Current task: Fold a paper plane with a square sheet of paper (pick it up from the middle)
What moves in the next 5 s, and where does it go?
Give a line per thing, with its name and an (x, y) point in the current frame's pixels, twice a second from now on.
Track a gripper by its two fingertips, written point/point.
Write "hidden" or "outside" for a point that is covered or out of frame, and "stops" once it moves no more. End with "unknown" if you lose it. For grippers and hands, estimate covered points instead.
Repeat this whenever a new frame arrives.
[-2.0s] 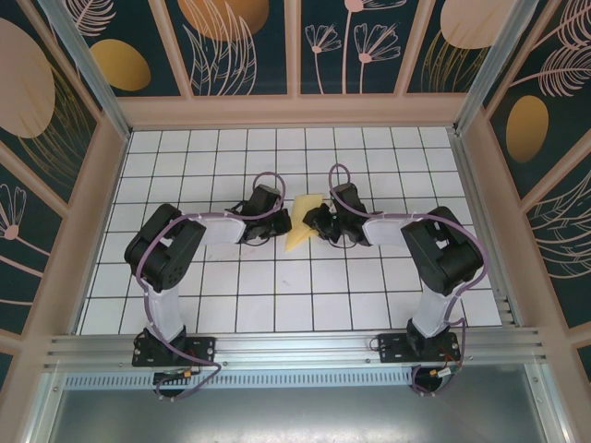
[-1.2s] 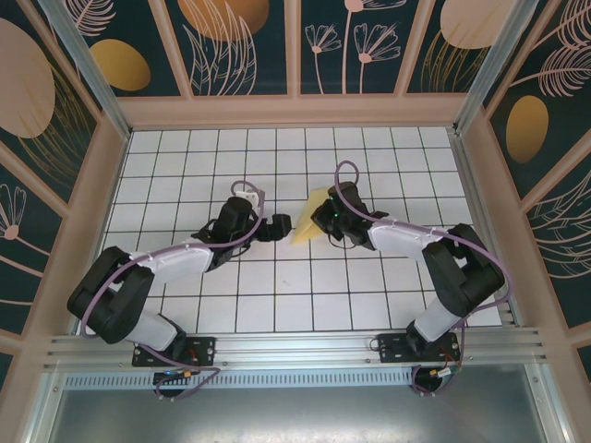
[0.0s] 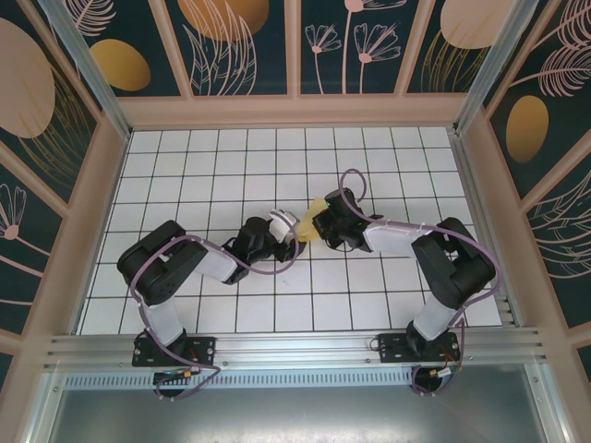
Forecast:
robot's left gripper: (291, 226)/(305, 239) (300, 226)/(310, 237) (303, 229)/(309, 235) (305, 231)/(308, 233) (307, 235)/(309, 236) (306, 237)/(310, 238) (308, 231)/(315, 233) (307, 231)/(310, 231) stops
robot's right gripper: (316, 225)/(317, 226) (315, 226)/(316, 227) (313, 225)/(314, 225) (325, 214)/(331, 224) (324, 225)/(330, 230) (320, 220)/(324, 223) (318, 221)/(323, 224) (317, 219)/(322, 223) (314, 220)/(320, 224) (309, 222)/(317, 228) (305, 219)/(315, 226)

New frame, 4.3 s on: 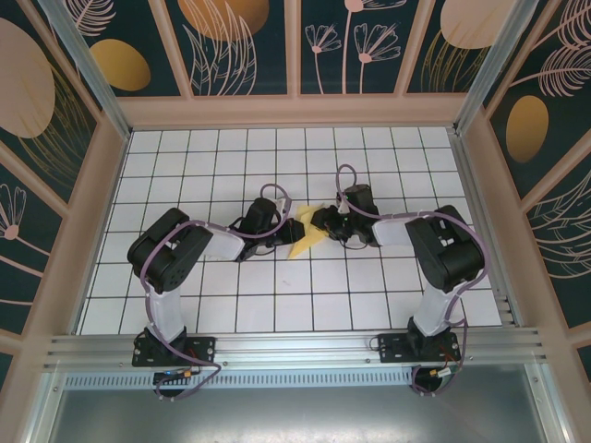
robot's left gripper: (303, 230)/(305, 230) (303, 231)/(306, 230) (299, 232)/(304, 231) (295, 234)/(297, 233) (292, 235)/(293, 234) (293, 236)/(294, 235) (290, 236)/(296, 234) (281, 228)/(291, 227) (286, 232)/(296, 230) (293, 231)/(301, 230) (298, 232)/(300, 231)
robot's right gripper: (311, 221)/(317, 226) (306, 220)/(315, 227) (306, 219)/(315, 226) (304, 217)/(314, 224) stops

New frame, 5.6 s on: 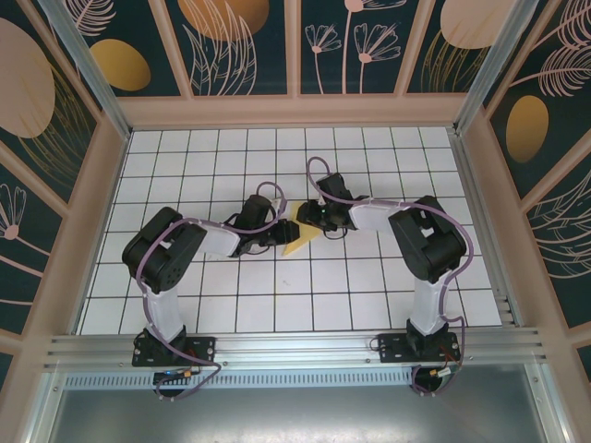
robot's left gripper: (295, 233)/(300, 232) (291, 238)/(296, 237) (292, 238)/(295, 237) (282, 227)/(288, 226) (288, 234)/(292, 233) (289, 238)/(292, 238) (288, 232)/(292, 230) (290, 236)/(294, 235) (289, 236)/(291, 235) stops

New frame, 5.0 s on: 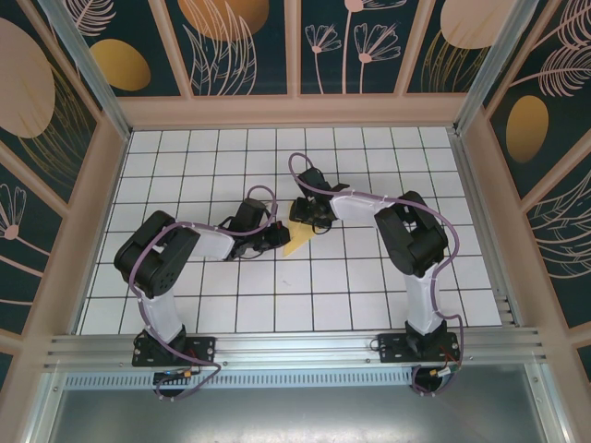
robot's left gripper: (288, 237)/(289, 237) (288, 237)/(289, 237) (288, 237)/(289, 237) (288, 237)/(289, 237) (288, 237)/(289, 237) (288, 237)/(289, 237) (288, 238)/(289, 237) (288, 237)/(289, 237) (288, 237)/(289, 237) (288, 238)/(289, 237) (285, 225)/(289, 224)
robot's right gripper: (297, 219)/(311, 222) (295, 216)/(310, 219) (300, 197)/(311, 200) (297, 225)/(298, 225) (297, 229)/(298, 229) (298, 224)/(299, 224) (306, 215)/(306, 215) (304, 210)/(305, 210) (305, 206)/(306, 206) (310, 199)/(310, 199) (309, 199)/(310, 200)

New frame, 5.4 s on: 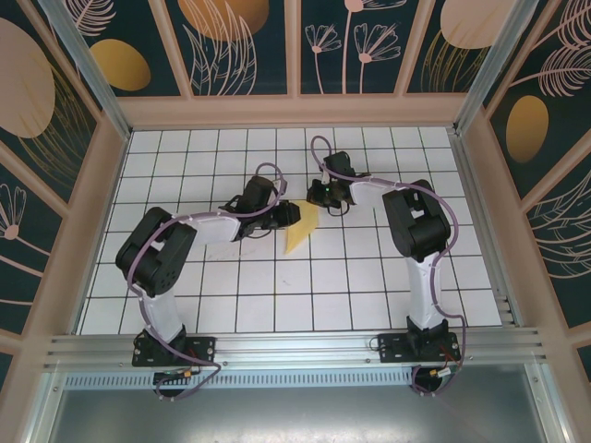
robot's left gripper: (295, 215)/(299, 214) (292, 222)/(294, 221) (290, 223)/(292, 223) (291, 223)/(291, 223) (288, 223)/(291, 222) (295, 222)/(298, 222) (292, 235)/(293, 235) (287, 237)/(291, 236) (289, 239)/(292, 238) (289, 246)/(291, 245) (289, 247)/(291, 247)
robot's right gripper: (309, 199)/(310, 200) (309, 199)/(309, 199) (304, 201)/(306, 201) (296, 213)/(297, 214) stops

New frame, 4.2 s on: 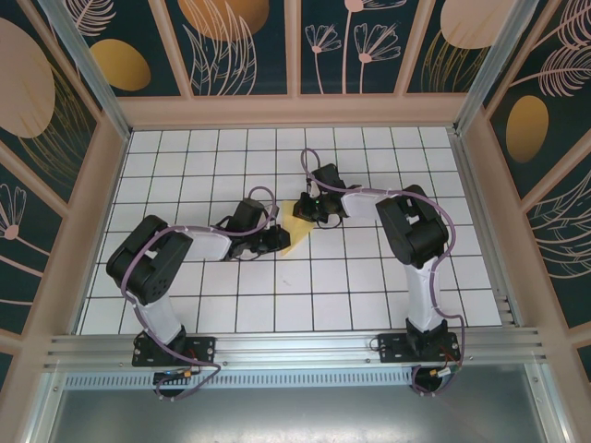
robot's left gripper: (289, 242)/(291, 242) (289, 246)/(291, 245) (290, 248)/(291, 247) (289, 255)/(290, 255) (285, 244)/(287, 244) (284, 239)/(285, 239) (280, 249)/(281, 249) stops
robot's right gripper: (295, 215)/(295, 215) (294, 215)/(295, 215) (294, 215)/(295, 215) (294, 215)/(294, 215) (293, 214)/(293, 214) (292, 213)/(293, 214) (292, 213)/(293, 213) (287, 229)/(288, 229) (286, 233)/(286, 233) (287, 228)/(287, 228) (285, 240)/(286, 240)

